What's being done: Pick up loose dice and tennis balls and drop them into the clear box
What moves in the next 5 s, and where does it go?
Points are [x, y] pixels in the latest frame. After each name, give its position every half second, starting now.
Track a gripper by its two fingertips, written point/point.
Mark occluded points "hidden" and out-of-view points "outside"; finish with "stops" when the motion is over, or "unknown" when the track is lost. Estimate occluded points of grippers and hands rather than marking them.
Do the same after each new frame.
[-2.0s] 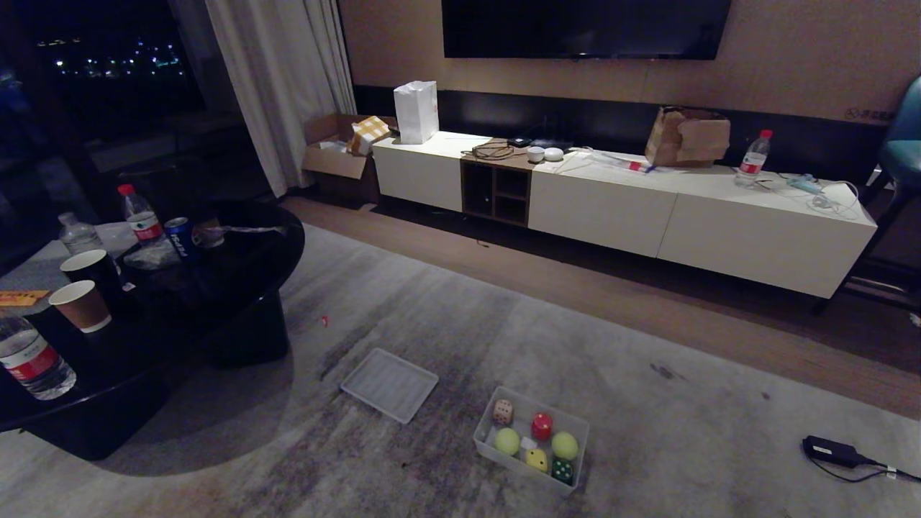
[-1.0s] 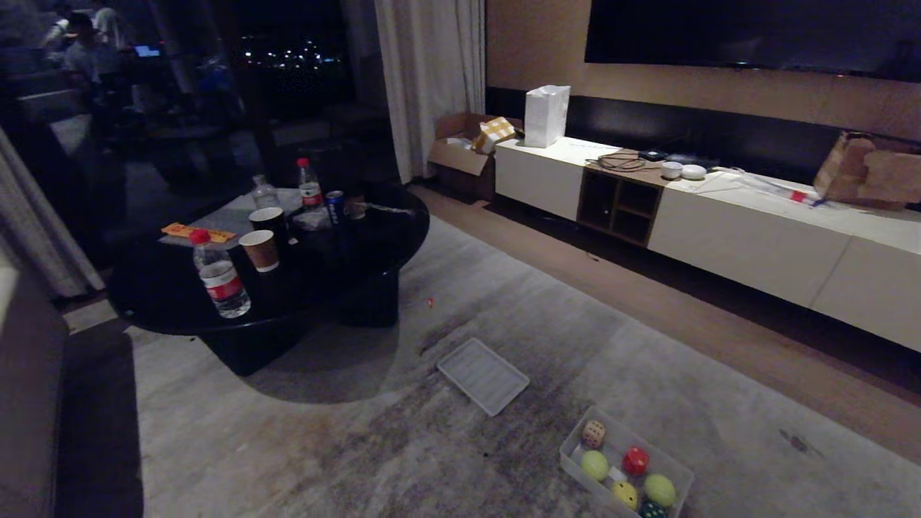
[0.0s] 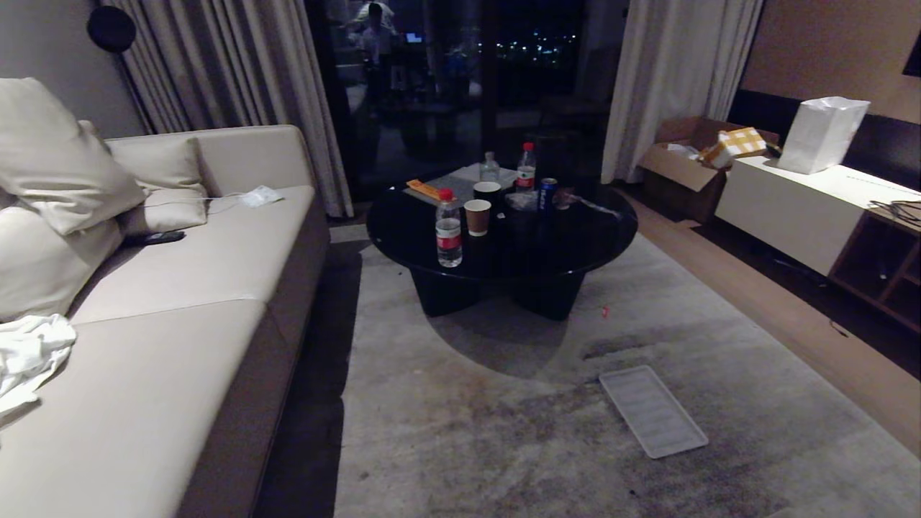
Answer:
clear plastic box lid: [652, 410] [693, 430] [720, 459] [735, 483] [745, 499] [754, 512] hidden [677, 491] [603, 461] [547, 445] [546, 436]

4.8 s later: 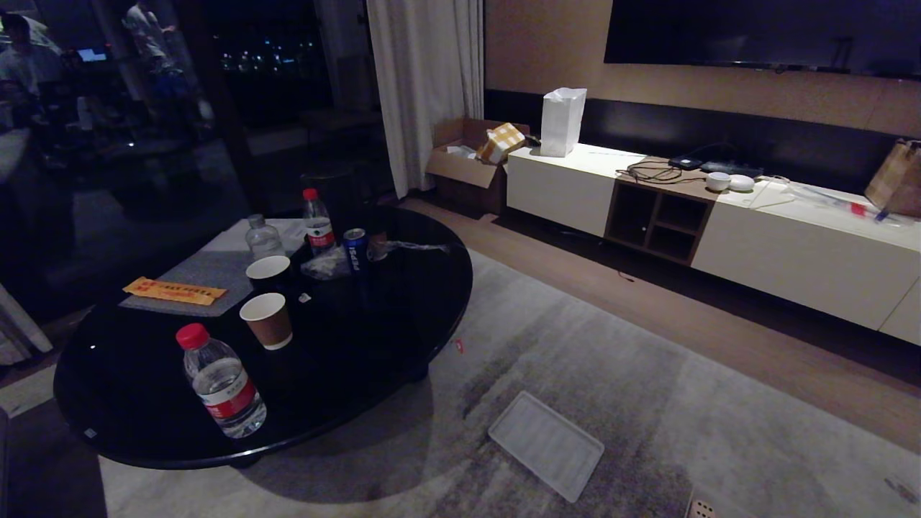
clear plastic box lid: [547, 445] [545, 423] [545, 400] [549, 380] [550, 359] [553, 339] [557, 319] [562, 300] [568, 281] [573, 269] [573, 269]

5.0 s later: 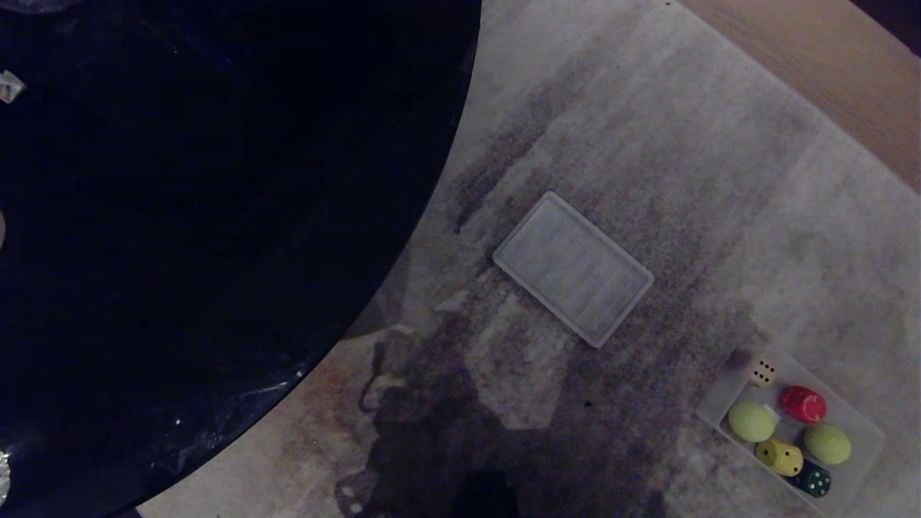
clear plastic box lid: [573, 269] [573, 269] [573, 269] [573, 269] [573, 269] [572, 270] [574, 279] [615, 295] [696, 364] [763, 497] [771, 509]
robot's right gripper: outside [847, 396]/[849, 396] [704, 302]/[706, 302] [633, 297]/[663, 309] [627, 301]/[669, 318] [629, 299]/[650, 308] [641, 302]/[642, 302] [692, 289]/[694, 290] [843, 368]/[845, 368] outside outside

